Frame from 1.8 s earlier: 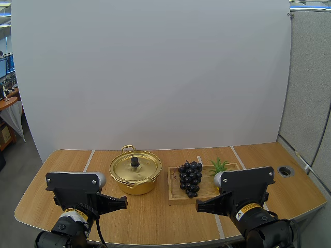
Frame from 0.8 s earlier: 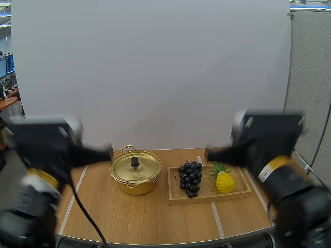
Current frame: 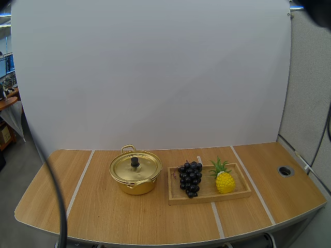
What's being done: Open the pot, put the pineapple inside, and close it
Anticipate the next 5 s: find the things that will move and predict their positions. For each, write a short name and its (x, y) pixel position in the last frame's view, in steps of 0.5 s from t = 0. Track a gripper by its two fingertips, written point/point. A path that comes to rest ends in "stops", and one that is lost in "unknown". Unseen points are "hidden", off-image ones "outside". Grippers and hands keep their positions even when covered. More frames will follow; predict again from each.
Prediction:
gold pot lid: (136, 166) (136, 166) (136, 166) (136, 166) (136, 166) (136, 166) (136, 166) (136, 166) (134, 156) (129, 102) (124, 48)
left gripper: outside (66, 40)/(69, 40) (81, 81)/(91, 81) (84, 107)/(106, 111) (108, 127)/(125, 132) (121, 144)/(133, 150) (128, 157)/(137, 165) (132, 163)/(141, 168) (131, 153)/(137, 155) (126, 98)/(132, 101) (121, 44)/(126, 46)
right gripper: outside (229, 62)/(232, 62) (223, 83)/(234, 85) (215, 92)/(242, 94) (211, 91)/(243, 95) stops

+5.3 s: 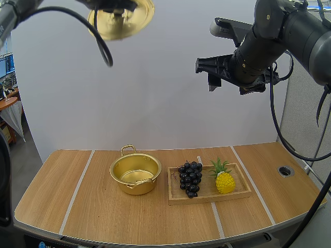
gold pot lid: (121, 16) (118, 1) stops
yellow toy pineapple: (223, 178) (223, 178) (223, 178) (223, 178) (223, 178) (223, 178) (223, 178) (223, 178) (223, 177) (222, 172) (187, 135)
right gripper: (210, 91)/(243, 95) (226, 94)/(257, 94) (222, 138)/(250, 134) (219, 151)/(245, 147) (220, 161)/(244, 158) (219, 170)/(243, 167) (216, 178)/(239, 174) (213, 185)/(236, 180) (213, 190)/(235, 184) (212, 182)/(233, 178) (178, 146)/(198, 140)

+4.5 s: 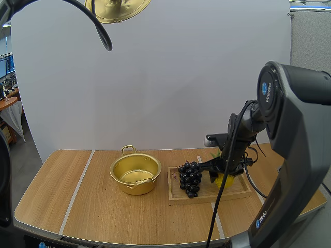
yellow toy pineapple: (222, 172) (187, 135) (156, 138) (146, 149) (141, 158) (136, 162) (138, 169) (138, 174) stops
right gripper: (212, 182)/(233, 178) (178, 146)/(198, 140) (147, 151)/(166, 144) (139, 161)/(157, 154) (135, 170)/(153, 162) (130, 174)/(147, 164) (132, 181)/(150, 170) (131, 182)/(153, 170) (138, 151)/(154, 146) (151, 125)/(161, 126) (187, 121)/(195, 126)

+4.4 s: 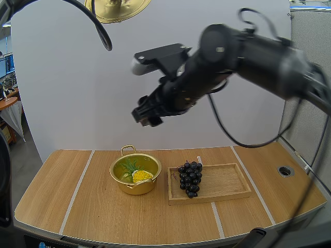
gold pot lid: (118, 1) (118, 1) (118, 1) (118, 1) (119, 4) (125, 32) (128, 106) (132, 152) (136, 163) (136, 166) (136, 166)
left gripper: outside outside outside outside outside (120, 25)/(126, 28) (124, 101)/(130, 104) (129, 147)/(134, 150) (133, 160)/(138, 163) (132, 163)/(138, 168) (127, 164)/(138, 174)
right gripper: (144, 126)/(155, 126) (180, 122)/(188, 126) (217, 119)/(221, 126) (239, 117)/(242, 126) stops

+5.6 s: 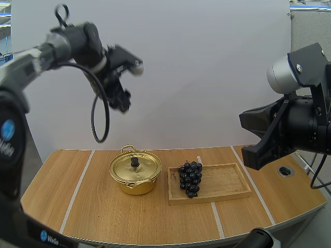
left gripper: (113, 106)/(125, 114) (79, 67)/(89, 72) (46, 28)/(54, 30) (17, 49)/(25, 49) (34, 98)/(40, 98) (74, 157)/(77, 157) (84, 174)/(87, 174) (94, 190)/(97, 190) (96, 194)/(99, 194) stops
right gripper: (239, 117)/(242, 126) (244, 117)/(246, 125) (248, 117)/(250, 123) (257, 90)/(259, 95) (253, 111)/(256, 114) (243, 156)/(246, 156) (236, 174)/(239, 174) (229, 191)/(232, 191) (228, 194)/(231, 194) stops

